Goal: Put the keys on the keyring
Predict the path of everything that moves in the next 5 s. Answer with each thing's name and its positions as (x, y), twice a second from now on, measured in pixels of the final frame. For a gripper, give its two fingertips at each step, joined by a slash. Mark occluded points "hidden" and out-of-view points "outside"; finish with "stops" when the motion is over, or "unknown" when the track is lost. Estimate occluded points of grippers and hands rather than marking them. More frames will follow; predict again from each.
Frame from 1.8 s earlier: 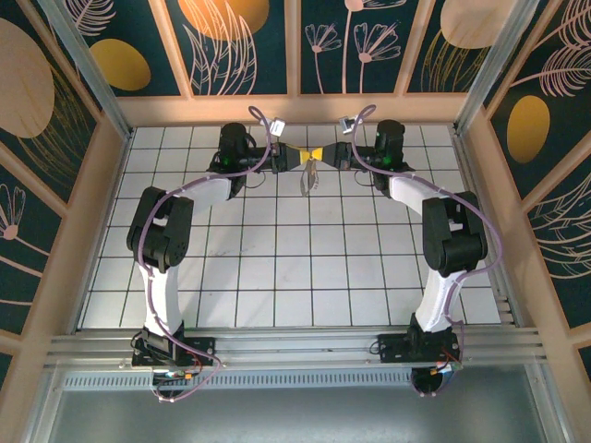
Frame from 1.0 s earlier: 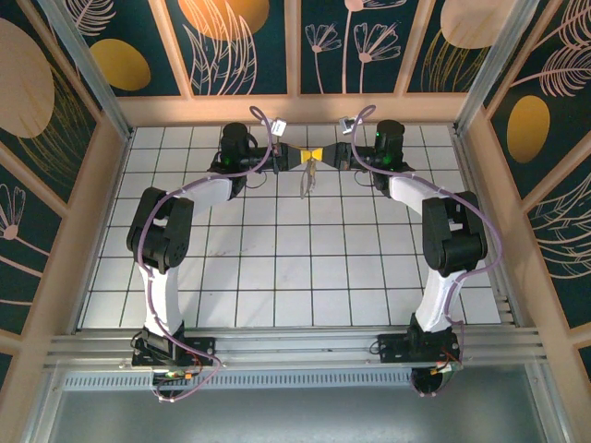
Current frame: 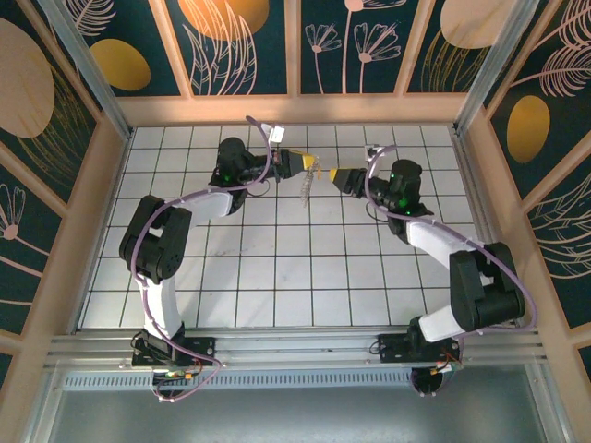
robot's right gripper: (332, 171)/(338, 170) (323, 177)/(333, 175) (324, 188)/(334, 185) (317, 174)/(327, 171) (318, 173)/(318, 173) (310, 176)/(310, 176) (308, 178)/(308, 178) (314, 183)/(320, 180) (338, 168)/(345, 164) (334, 151)/(338, 152) (320, 149)/(323, 150)

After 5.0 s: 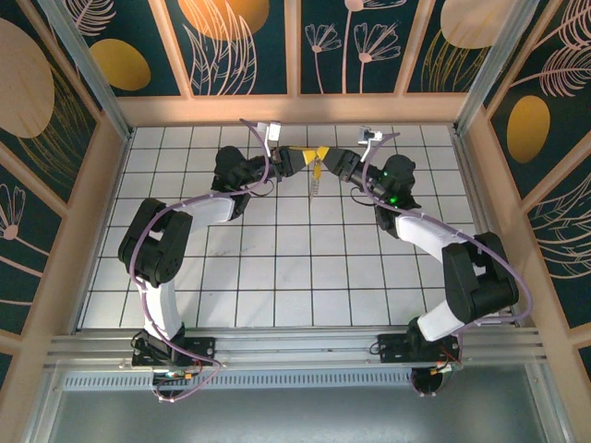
key with yellow tag: (317, 168) (315, 168) (320, 166) (330, 164) (326, 169) (324, 168) stops
robot's left gripper: (315, 153)/(315, 153) (314, 152)/(314, 152) (313, 151)/(314, 152) (304, 147)/(307, 149) (307, 148)/(310, 151) (312, 151)/(314, 154) (313, 151)/(314, 154) stops

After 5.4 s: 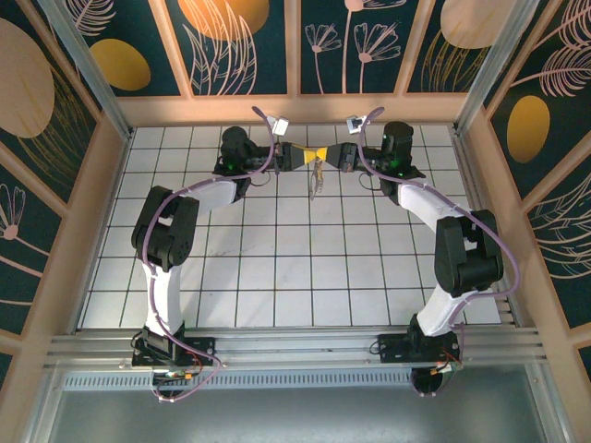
large metal keyring: (316, 179) (318, 178) (320, 181) (321, 188) (319, 188) (318, 186) (312, 185) (303, 181) (299, 176) (306, 178) (319, 185)
robot's right gripper: (319, 152)/(319, 152) (319, 152)/(319, 152) (334, 151)/(338, 151) (336, 177)/(343, 176) (325, 178)/(333, 175) (325, 168)/(326, 168) (324, 170)/(324, 170) (317, 168)/(317, 168) (314, 165)/(315, 165) (305, 172)/(312, 170) (339, 167)/(349, 165)

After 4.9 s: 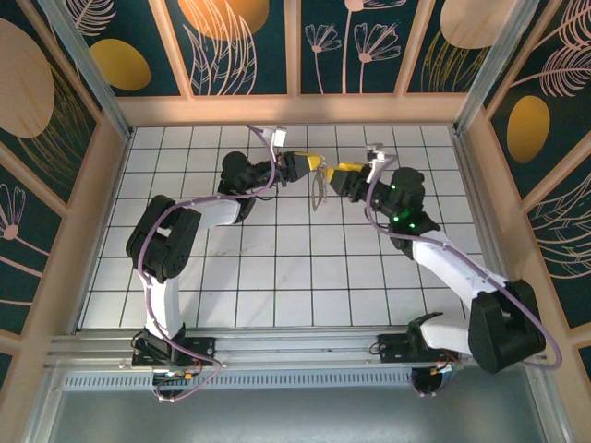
robot's left gripper: (319, 159)/(319, 159) (320, 158)/(320, 158) (320, 159)/(320, 159) (320, 159)/(320, 159) (320, 159)/(320, 159) (319, 158)/(319, 158) (320, 159)/(320, 159) (319, 157)/(319, 157) (309, 148)/(311, 151) (313, 148)/(315, 153) (314, 154)/(315, 159)
robot's right gripper: (330, 169)/(339, 166) (344, 164)/(353, 163) (336, 160)/(341, 160) (328, 162)/(331, 161) (327, 161)/(330, 160) (327, 160)/(329, 159) (324, 159)/(326, 158) (324, 157)/(324, 157) (334, 151)/(334, 151) (324, 155)/(324, 155) (321, 159)/(321, 159)

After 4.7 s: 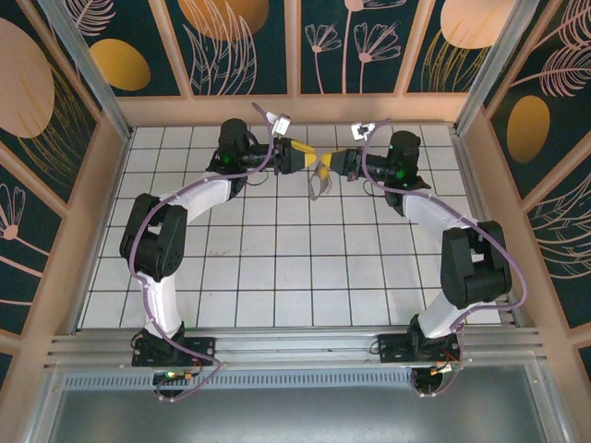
robot's right gripper: (323, 157)/(323, 157) (319, 160)/(319, 160) (319, 158)/(319, 158) (318, 159)/(318, 159) (336, 158)/(340, 156) (334, 167)/(340, 165) (324, 163)/(328, 162) (323, 165)/(323, 165) (326, 164)/(329, 162) (336, 160)/(344, 156) (323, 167)/(330, 163)

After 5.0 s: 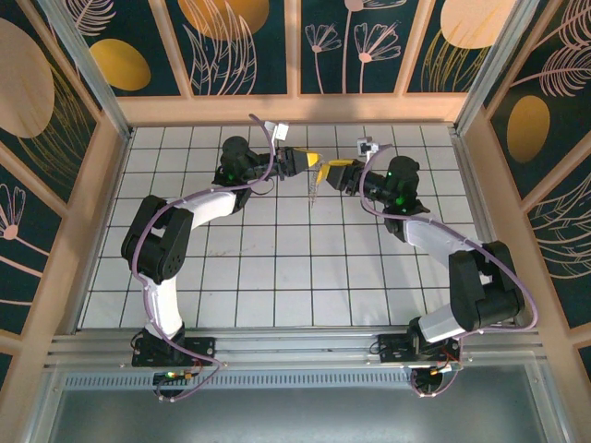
large metal keyring: (315, 185) (313, 181) (304, 176) (298, 173) (308, 177) (317, 181) stops
key with yellow tag: (320, 173) (322, 168) (315, 164) (309, 161) (314, 165) (319, 168) (321, 171) stops
robot's left gripper: (318, 156)/(318, 156) (318, 156)/(318, 156) (313, 152)/(313, 152) (309, 147)/(309, 147) (308, 146)/(308, 146) (317, 153)/(317, 153) (319, 156)/(319, 156) stops
robot's right gripper: (323, 167)/(330, 163) (322, 164)/(322, 164) (315, 162)/(315, 162) (309, 156)/(309, 156) (305, 156)/(312, 155) (329, 153)/(339, 151) (337, 149)/(345, 147) (331, 159)/(336, 156) (324, 162)/(327, 159) stops

